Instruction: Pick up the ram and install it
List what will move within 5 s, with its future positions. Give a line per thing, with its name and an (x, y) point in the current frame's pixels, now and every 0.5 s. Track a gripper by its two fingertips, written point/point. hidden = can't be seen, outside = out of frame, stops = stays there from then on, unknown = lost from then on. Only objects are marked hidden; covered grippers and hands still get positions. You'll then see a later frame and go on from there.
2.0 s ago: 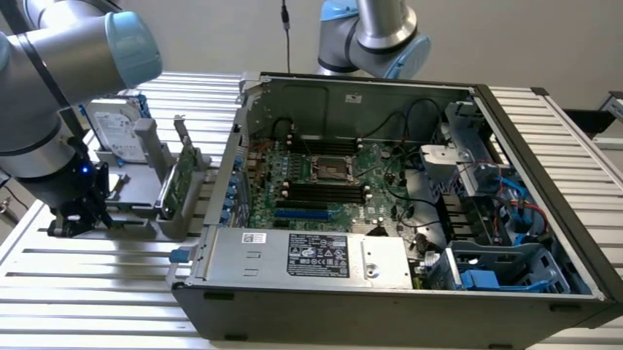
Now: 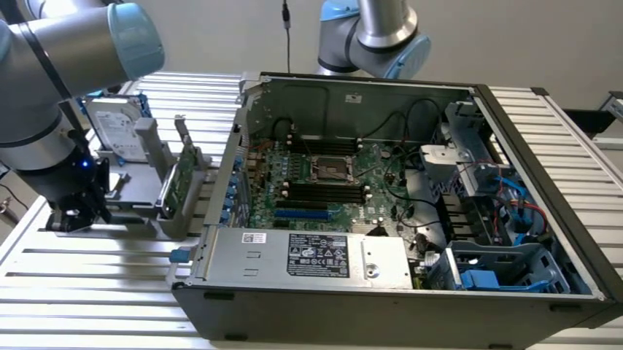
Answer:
green RAM stick: (98, 220) (95, 216) (91, 212) (87, 205) (86, 197) (86, 189) (91, 180) (95, 174) (99, 165) (103, 157) (108, 151)
gripper: (103, 220)/(102, 222) (101, 217)/(100, 220) (97, 212)/(96, 214) (92, 205)/(91, 207) (88, 196)/(87, 198) (88, 187)/(87, 189) (91, 180)/(89, 182) (94, 173)/(93, 176) (98, 165)/(97, 168) (103, 157)/(102, 159) (108, 150)/(107, 152)

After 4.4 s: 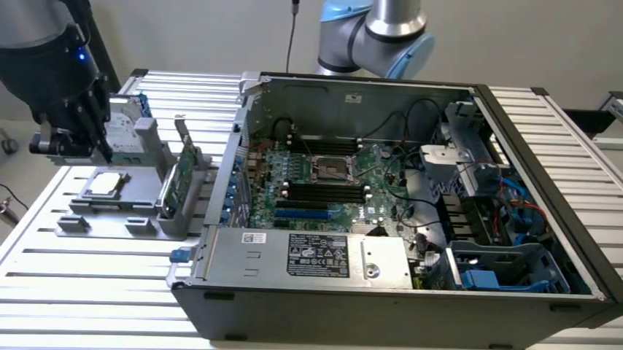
green RAM stick: (102, 158) (106, 152) (112, 147) (127, 147) (146, 147) (163, 147) (181, 147) (199, 147) (219, 147) (237, 147) (255, 146)
gripper: (102, 159)/(101, 161) (107, 151)/(106, 153) (113, 147)/(112, 149) (130, 146)/(129, 149) (148, 146)/(148, 149) (166, 146)/(165, 149) (184, 146)/(184, 149) (202, 146)/(202, 148) (220, 146)/(220, 149) (238, 147)/(238, 149) (257, 147)/(256, 149)

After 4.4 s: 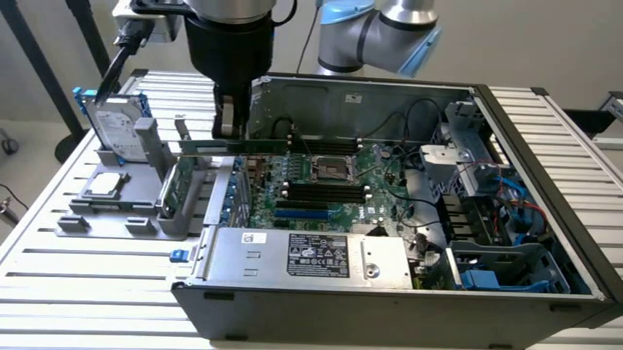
green RAM stick: (234, 147) (252, 147) (270, 146) (288, 146) (304, 145) (308, 139) (312, 133) (317, 128) (320, 125) stops
gripper: (235, 147)/(235, 149) (253, 147)/(253, 149) (271, 147)/(271, 149) (289, 148)/(289, 150) (304, 145)/(304, 147) (312, 141)/(312, 143) (315, 134)/(315, 136) (318, 128)/(318, 130) (320, 121)/(320, 123) stops

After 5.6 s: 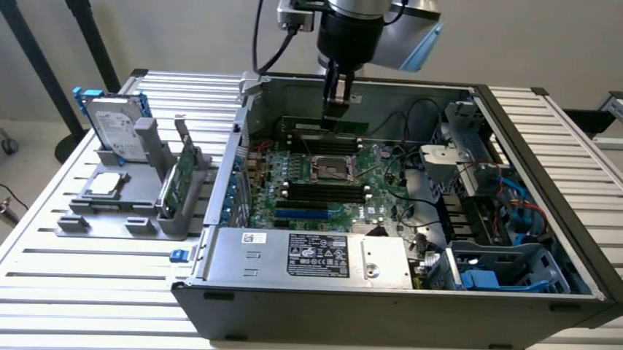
green RAM stick: (325, 126) (326, 128) (327, 129) (328, 131) (330, 133) (330, 136) (330, 140) (330, 145) (330, 149) (330, 154) (330, 160)
gripper: (325, 126)/(325, 127) (327, 128)/(327, 130) (329, 131)/(329, 132) (330, 132)/(330, 134) (330, 132)/(330, 134) (330, 132)/(330, 134) (330, 133)/(330, 135) (330, 140)/(330, 142) (329, 146)/(329, 148) (329, 153)/(329, 154) (329, 161)/(329, 162)

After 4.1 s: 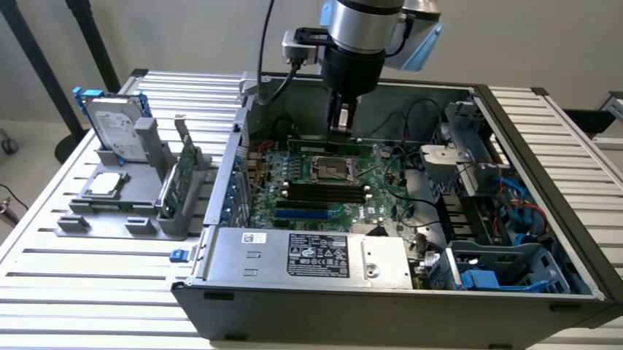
green RAM stick: (330, 150) (330, 155) (330, 161) (329, 167) (329, 173) (329, 178) (328, 182) (327, 184) stops
gripper: (329, 147)/(329, 149) (329, 154)/(329, 156) (329, 162)/(329, 164) (329, 167)/(329, 169) (329, 171)/(329, 173) (329, 175)/(328, 177) (328, 179)/(328, 181) (328, 181)/(328, 183) stops

